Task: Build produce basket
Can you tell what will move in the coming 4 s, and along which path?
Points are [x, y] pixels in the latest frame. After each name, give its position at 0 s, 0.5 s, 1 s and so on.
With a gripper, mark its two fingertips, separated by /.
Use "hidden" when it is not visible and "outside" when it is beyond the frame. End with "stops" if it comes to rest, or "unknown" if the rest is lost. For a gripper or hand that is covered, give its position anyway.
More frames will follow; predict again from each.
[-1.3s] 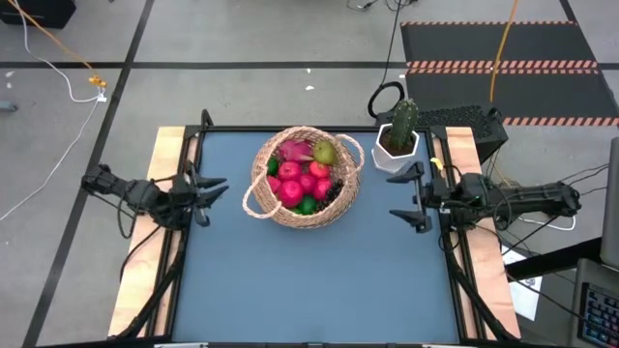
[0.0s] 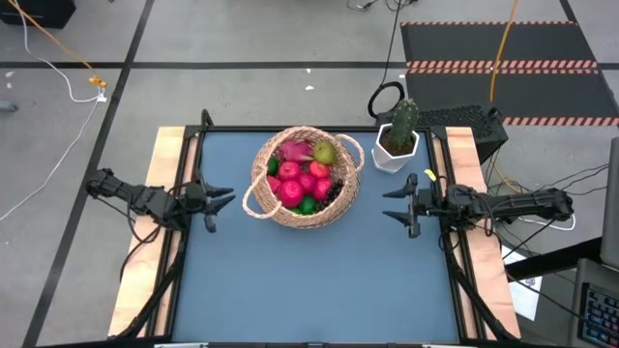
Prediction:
robot's right gripper: [383, 212]/[383, 196] [383, 198]/[383, 197] [389, 197]/[389, 197] [388, 207]/[388, 207] stops

